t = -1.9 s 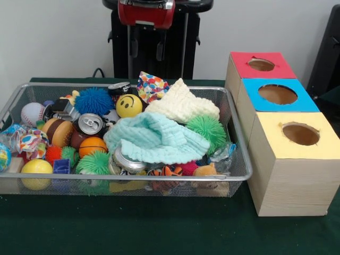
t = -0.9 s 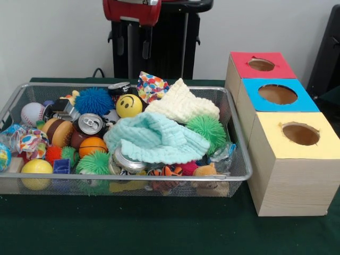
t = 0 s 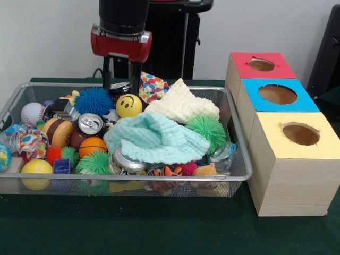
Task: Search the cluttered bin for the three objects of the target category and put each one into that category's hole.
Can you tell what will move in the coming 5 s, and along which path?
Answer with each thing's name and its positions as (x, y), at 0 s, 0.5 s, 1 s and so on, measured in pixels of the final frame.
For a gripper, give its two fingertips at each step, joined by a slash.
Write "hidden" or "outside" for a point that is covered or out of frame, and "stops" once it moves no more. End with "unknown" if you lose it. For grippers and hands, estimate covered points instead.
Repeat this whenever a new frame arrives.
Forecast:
gripper: (128, 93)/(107, 90) (117, 116)/(94, 113) (112, 120)/(89, 116) (127, 121)/(103, 118) (150, 123)/(126, 121) (148, 140)/(126, 138) (143, 148)/(122, 146) (143, 148)/(123, 145) (139, 144)/(127, 142) (128, 138)/(128, 138) (124, 133)/(124, 133)

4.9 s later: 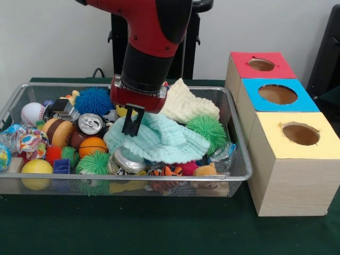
mint green cloth: (157, 138) (157, 138) (157, 138) (157, 137) (157, 137) (155, 138) (154, 139) (154, 138) (142, 126) (122, 116) (83, 115)
cream cloth: (182, 105) (182, 105) (182, 105) (182, 105) (182, 105) (181, 105) (181, 105) (182, 105) (178, 104) (168, 106) (136, 111)
crumpled polka-dot wrapper: (153, 89) (153, 89) (153, 89) (153, 89) (153, 89) (153, 89) (153, 89) (153, 89) (154, 89) (156, 90) (160, 92)
gripper: (126, 134)/(126, 134) (119, 129)/(119, 129) (127, 129)/(106, 124) (139, 121)/(119, 115) (148, 115)/(129, 110) (141, 126)/(124, 120) (128, 131)/(128, 131) (136, 128)/(136, 128) (140, 103)/(140, 102) (109, 89)/(109, 89) (63, 82)/(63, 82)

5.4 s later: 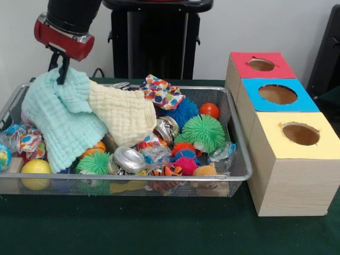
mint green cloth: (63, 116) (51, 110) (38, 100) (30, 93) (29, 110) (30, 129) stops
cream cloth: (117, 112) (103, 110) (90, 106) (83, 104) (82, 109) (84, 115) stops
gripper: (51, 80)/(51, 80) (42, 78)/(41, 78) (25, 64)/(24, 64) (14, 57)/(14, 56) (16, 63)/(15, 62) (28, 69)/(8, 60) (50, 65)/(29, 57) (78, 71)/(57, 64) (101, 87)/(80, 80) (141, 99)/(119, 93) (176, 114)/(155, 109)

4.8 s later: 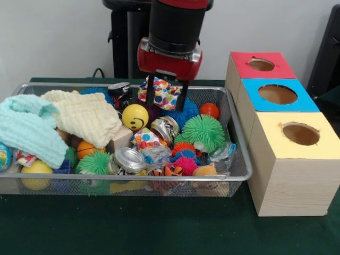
gripper: (172, 111)/(151, 106) (188, 129)/(166, 123) (190, 145)/(167, 140) (196, 165)/(172, 160) (199, 181)/(175, 177) (209, 174)/(186, 170) (208, 162)/(187, 159) (204, 164)/(184, 161) (207, 171)/(188, 168) (215, 172)/(196, 169) (214, 175)/(195, 172)

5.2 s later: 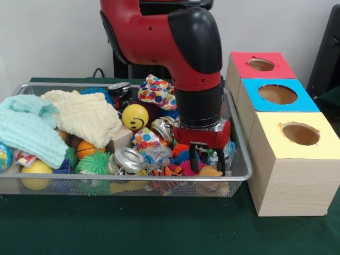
brown plush monkey: (209, 178) (212, 178) (214, 172) (214, 169) (211, 165) (207, 133) (190, 111) (161, 97) (146, 87) (130, 84) (128, 85)
multicolored spiky rubber caterpillar: (185, 157) (187, 157) (188, 156) (189, 155) (189, 155) (192, 150) (182, 138) (163, 133) (140, 121) (127, 119) (128, 120)
gripper: (215, 175)/(196, 172) (219, 177)/(200, 174) (217, 172)/(205, 170) (212, 168)/(212, 168) (209, 164)/(209, 164) (205, 133)/(205, 133) (190, 111)/(190, 111) (162, 97)/(162, 97) (145, 87)/(145, 87) (126, 84)/(126, 84) (130, 85)/(130, 85)

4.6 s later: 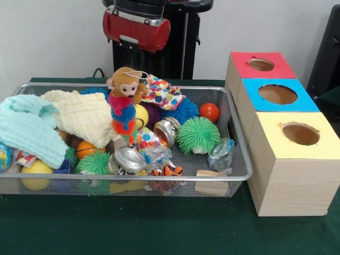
brown plush monkey: (126, 84) (129, 86) (133, 82) (126, 84) (132, 84) (147, 74) (150, 69) (145, 71) (142, 71) (140, 72) (138, 73)
multicolored spiky rubber caterpillar: (124, 118) (129, 121) (138, 114) (128, 116) (132, 116) (142, 106) (143, 101) (141, 102) (144, 104) (142, 105) (141, 106)
crumpled polka-dot wrapper: (161, 93) (161, 93) (161, 93) (161, 93) (162, 93) (164, 94) (168, 94) (172, 94) stops
gripper: (126, 84)/(126, 84) (128, 85)/(128, 85) (133, 80)/(133, 80) (122, 83)/(122, 83) (130, 86)/(130, 86) (144, 79)/(144, 79) (165, 65)/(165, 65) (144, 69)/(144, 69) (142, 70)/(142, 70) (139, 71)/(139, 71) (139, 71)/(139, 71)

